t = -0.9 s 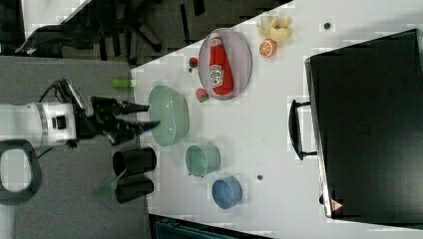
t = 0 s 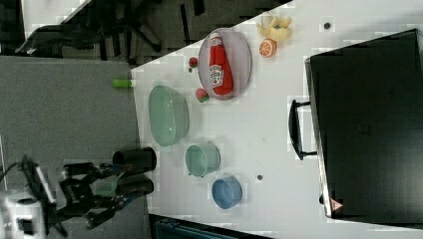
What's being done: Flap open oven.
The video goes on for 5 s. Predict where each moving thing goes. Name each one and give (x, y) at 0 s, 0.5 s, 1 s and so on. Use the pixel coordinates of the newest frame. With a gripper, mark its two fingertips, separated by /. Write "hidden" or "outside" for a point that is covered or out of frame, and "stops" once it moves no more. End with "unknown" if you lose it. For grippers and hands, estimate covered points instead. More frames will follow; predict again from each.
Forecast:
oven door with black handle: (313, 128) (313, 128) (313, 128) (313, 128) (313, 128) (313, 128) (313, 128) (312, 128) (309, 128) (305, 128) (302, 127)
black two-finger gripper: (134, 168)/(145, 192) (163, 164)/(172, 181) (193, 161)/(199, 170) (231, 151)/(237, 156) (267, 141)/(273, 145) (293, 134)/(298, 136) (300, 131)/(305, 129) (300, 129)/(305, 127) (297, 128)/(301, 126) (293, 131)/(296, 129) (288, 134)/(291, 133)

